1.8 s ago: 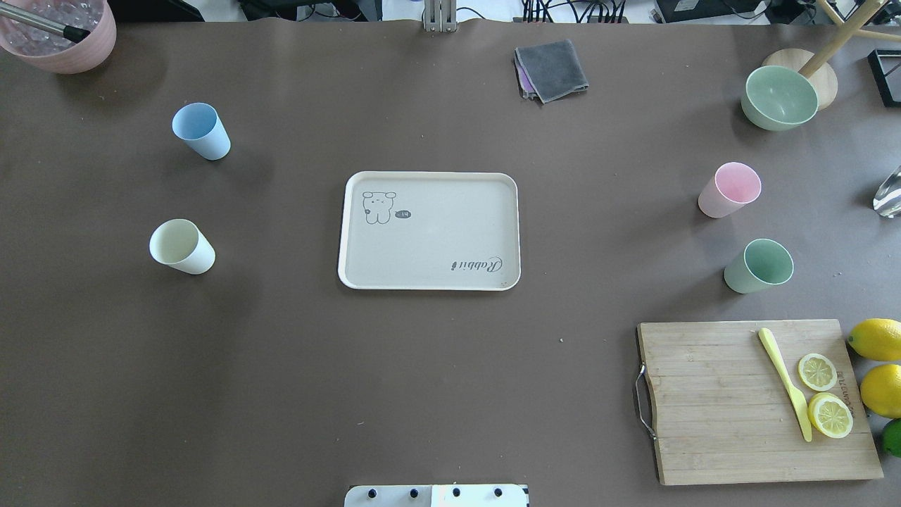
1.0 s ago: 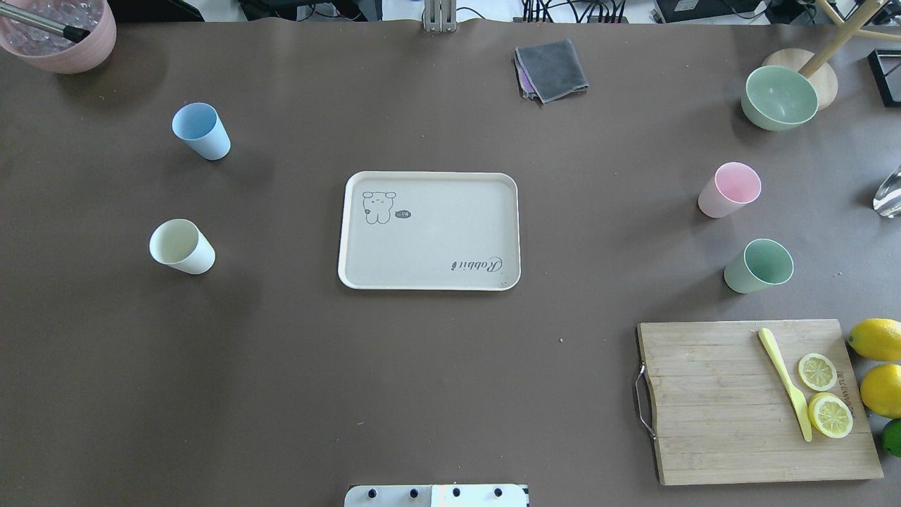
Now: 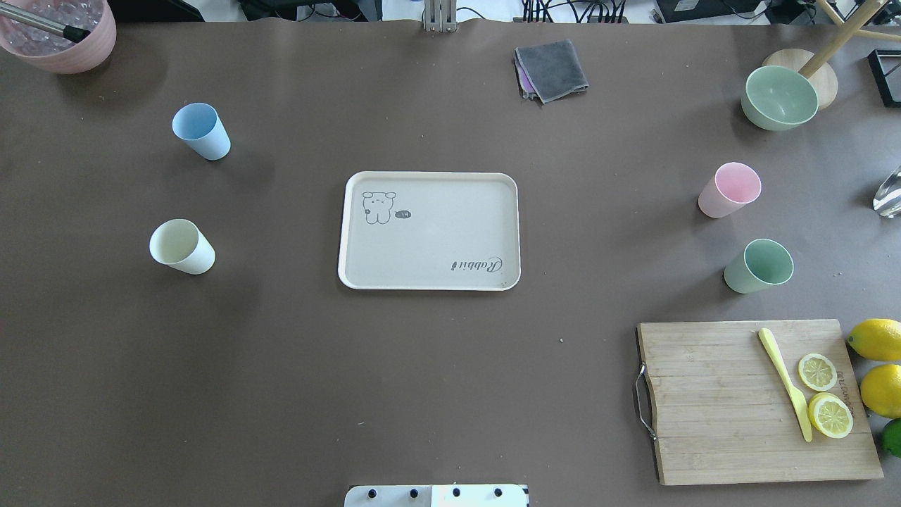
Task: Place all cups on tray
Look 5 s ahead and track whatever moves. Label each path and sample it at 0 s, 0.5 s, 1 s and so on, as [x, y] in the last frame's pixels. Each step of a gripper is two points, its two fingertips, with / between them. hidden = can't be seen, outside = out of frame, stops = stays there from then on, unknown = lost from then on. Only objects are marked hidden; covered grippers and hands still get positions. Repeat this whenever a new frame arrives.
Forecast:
blue cup: [201, 131] [201, 131] [201, 131] [201, 131] [201, 131] [201, 131] [227, 118] [318, 147] [371, 175] [381, 188] [381, 189]
robot's left gripper: outside outside [67, 84]/[114, 99] [119, 88]/[165, 101] [145, 103]/[189, 117] [172, 120]/[195, 128] [208, 112]/[210, 112] [301, 142]/[303, 143] [361, 177]/[363, 177] [364, 185]/[366, 185] [334, 159]/[367, 164]
robot's right gripper: outside outside [888, 136]/outside [883, 137]/outside [883, 137]/outside [884, 138]/outside [884, 137]/outside [884, 140]/outside [884, 143]/outside [883, 146]/outside [866, 144]/outside

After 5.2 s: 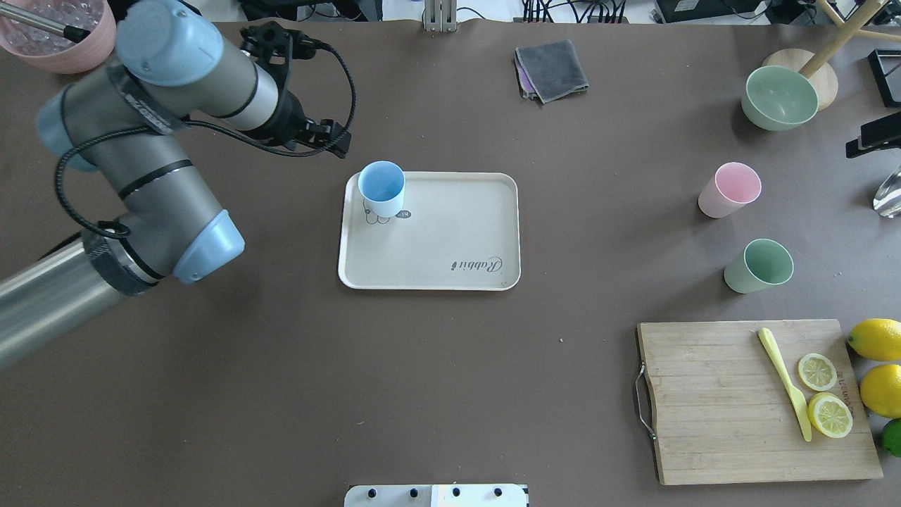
green cup: [759, 266] [759, 266] [759, 266] [759, 266] [754, 264] [722, 241] [618, 220] [533, 226] [504, 234] [499, 238] [493, 242]
robot's left gripper: [293, 144]/[336, 151] [141, 107]/[192, 124] [118, 104]/[168, 122] [117, 104]/[167, 122] [120, 106]/[170, 124] [121, 107]/[171, 126] [122, 109]/[172, 127] [124, 111]/[174, 129] [129, 116]/[178, 134] [134, 124]/[184, 141] [128, 172]/[178, 187]
robot's right gripper: [849, 153]/outside [820, 221]/[879, 223] [786, 247]/[843, 247] [764, 258]/[812, 256] [777, 265]/[787, 264] [742, 239]/[745, 239] [644, 216]/[646, 217] [548, 230]/[550, 230] [511, 238]/[515, 239] [494, 213]/[541, 226] [565, 163]/[625, 175]

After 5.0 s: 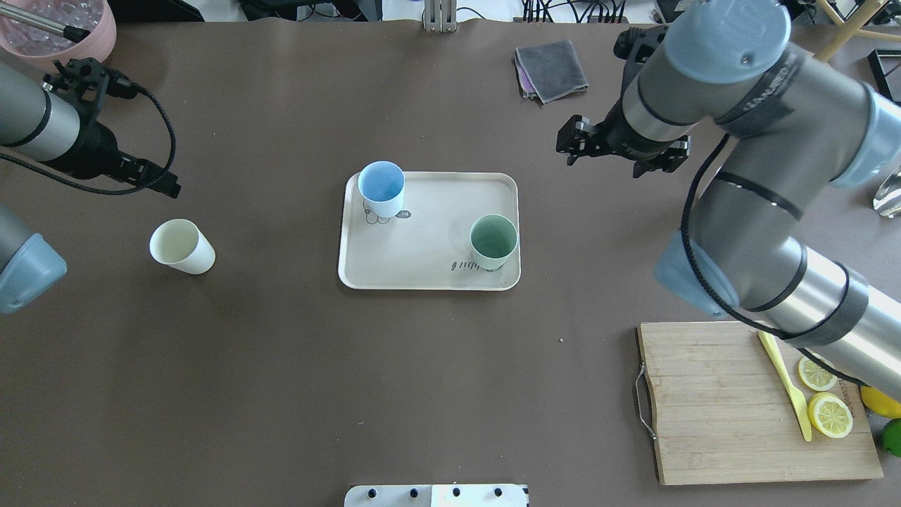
cream cup: [182, 246] [182, 246] [182, 246] [195, 240] [257, 211] [341, 234] [372, 245] stops
robot's left gripper: [127, 174]/[176, 189] [118, 212]/[164, 229] [137, 231]/[172, 245] [179, 235]/[180, 235] [239, 206]/[241, 206] [329, 233]/[330, 233] [353, 243]/[355, 243] [312, 205]/[349, 212] [217, 133]/[274, 152] [179, 104]/[235, 130] [171, 103]/[228, 128]
robot's right gripper: [570, 161]/[630, 172] [683, 129]/[746, 131] [742, 126]/[805, 121] [767, 127]/[830, 120] [794, 133]/[856, 124] [798, 135]/[860, 126] [797, 135]/[859, 126] [795, 132]/[857, 124] [801, 122]/[865, 113] [803, 118]/[868, 110] [800, 124]/[864, 116]

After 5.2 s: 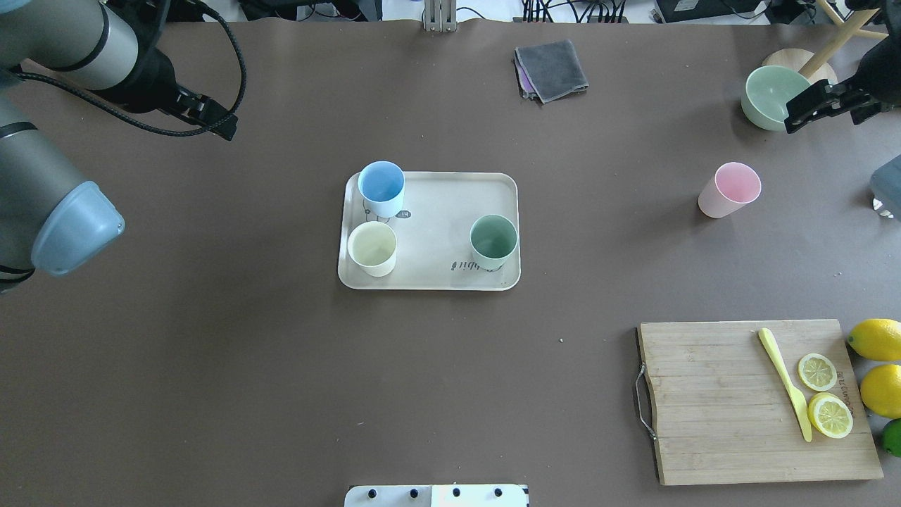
pink cup: [729, 190] [729, 190] [729, 190] [730, 190] [723, 186] [658, 168] [550, 176] [493, 187] [486, 184] [480, 181] [477, 179]
robot's left gripper: [173, 108]/[230, 133] [177, 124]/[232, 145] [174, 128]/[231, 146] [173, 127]/[231, 145] [174, 126]/[231, 144] [173, 128]/[231, 144] [175, 131]/[233, 148] [180, 137]/[237, 152] [184, 142]/[241, 157] [174, 149]/[230, 164] [60, 150]/[117, 170]
robot's right gripper: [789, 126]/[851, 117] [758, 139]/[813, 129] [748, 164]/[798, 156] [739, 187]/[779, 180] [744, 188]/[751, 187] [679, 165]/[681, 165] [558, 182]/[560, 183] [499, 193]/[500, 193] [493, 178]/[498, 180] [487, 149]/[533, 165] [629, 117]/[689, 120]

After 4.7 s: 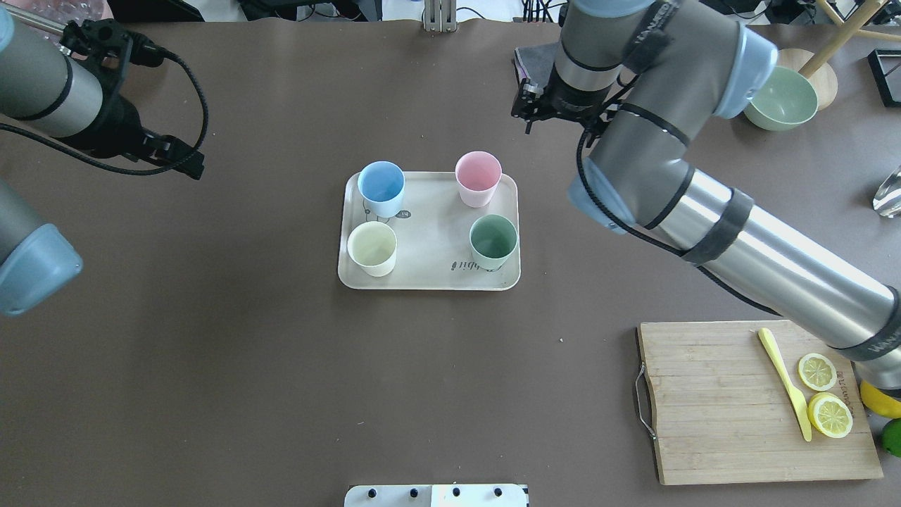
robot's left gripper: [138, 153]/[195, 170] outside/[13, 171] outside outside outside stops
robot's right gripper: [534, 129]/[589, 141] [741, 116]/[803, 112] outside outside outside outside outside stops

